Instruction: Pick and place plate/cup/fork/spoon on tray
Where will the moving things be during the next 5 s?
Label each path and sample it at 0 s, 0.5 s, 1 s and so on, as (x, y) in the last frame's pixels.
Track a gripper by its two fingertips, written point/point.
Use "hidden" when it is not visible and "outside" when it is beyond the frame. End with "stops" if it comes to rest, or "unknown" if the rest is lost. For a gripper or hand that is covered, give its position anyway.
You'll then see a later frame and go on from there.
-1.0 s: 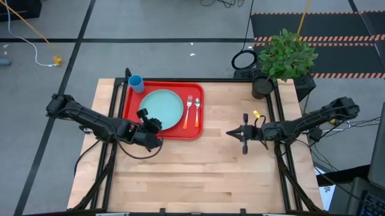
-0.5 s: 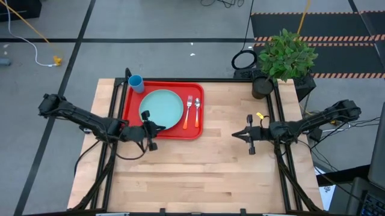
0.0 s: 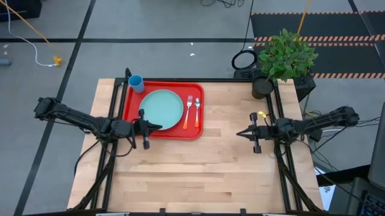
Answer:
robot's left gripper: (163, 127)/(163, 127) (163, 126)/(163, 127) (163, 126)/(163, 126) (163, 128)/(163, 128) (161, 137)/(161, 137) (153, 137)/(153, 137) (145, 128)/(145, 128) (151, 129)/(151, 129) stops
robot's right gripper: (236, 136)/(236, 136) (240, 132)/(240, 132) stops

